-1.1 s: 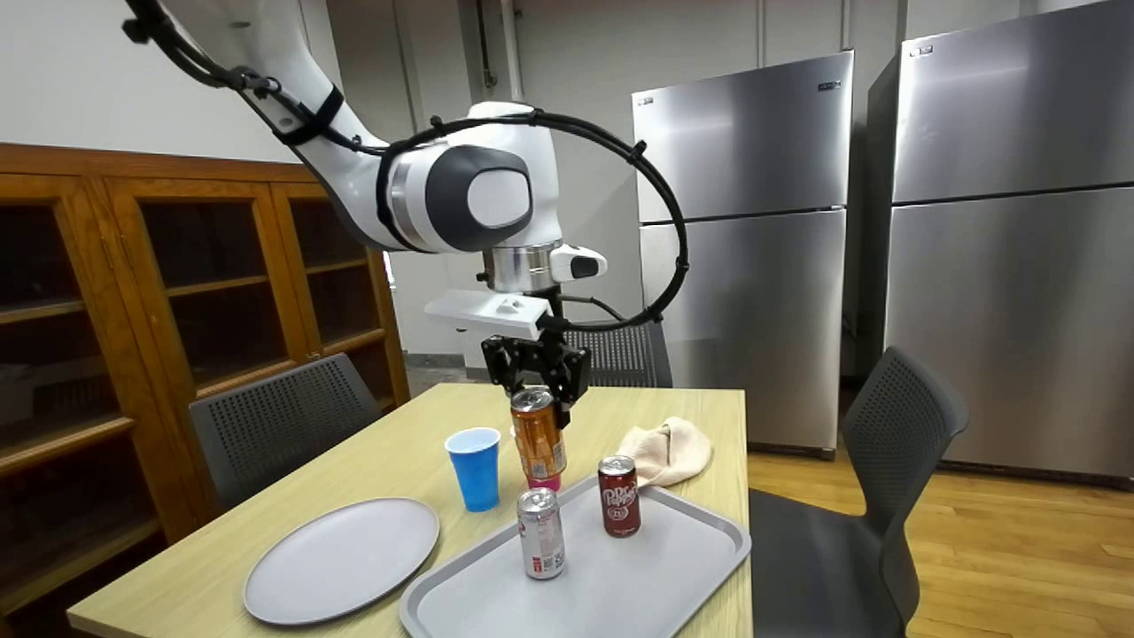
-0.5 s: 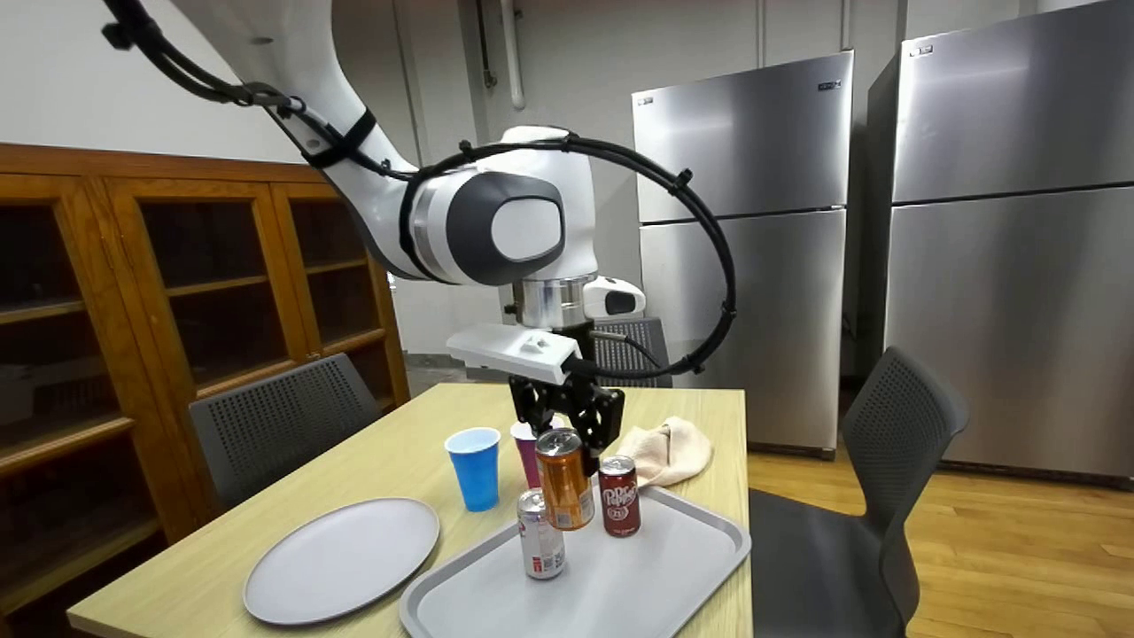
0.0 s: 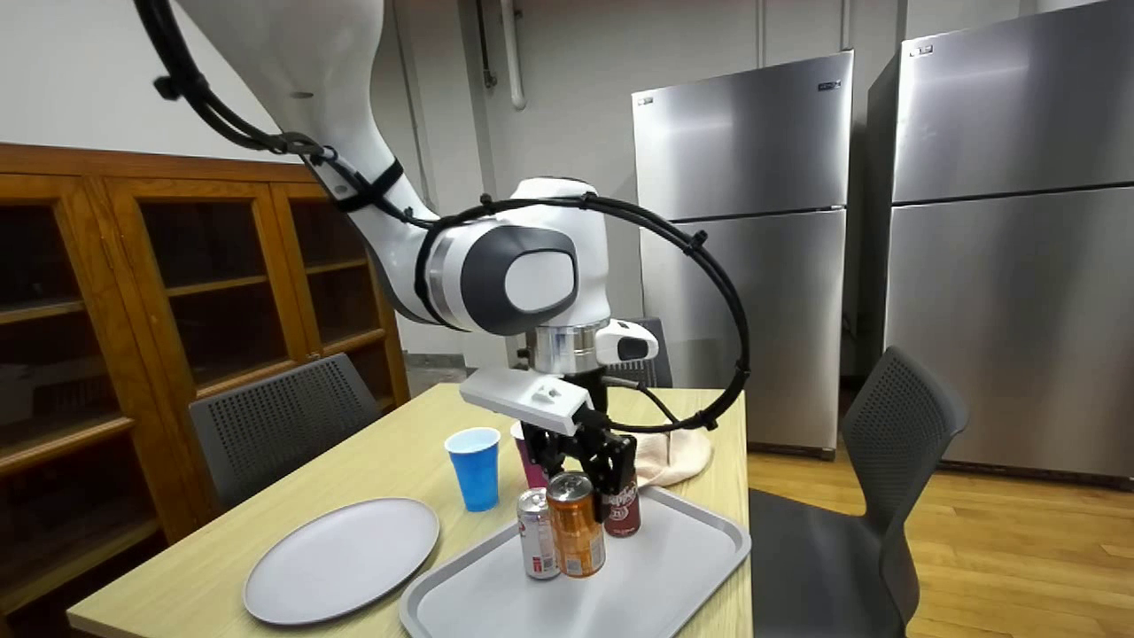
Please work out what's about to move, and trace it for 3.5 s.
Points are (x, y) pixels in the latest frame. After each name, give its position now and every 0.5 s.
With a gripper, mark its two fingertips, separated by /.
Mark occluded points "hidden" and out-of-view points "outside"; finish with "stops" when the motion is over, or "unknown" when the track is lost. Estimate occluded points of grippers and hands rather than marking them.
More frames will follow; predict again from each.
orange soda can: (576, 525) (583, 571) (587, 581) stops
gripper: (603, 518)/(561, 503) (609, 564)/(568, 547) (615, 574)/(569, 555) (636, 535)/(574, 514) (634, 471)/(573, 458) (589, 423)/(531, 418) (531, 402)/(475, 402) (525, 401)/(469, 401)

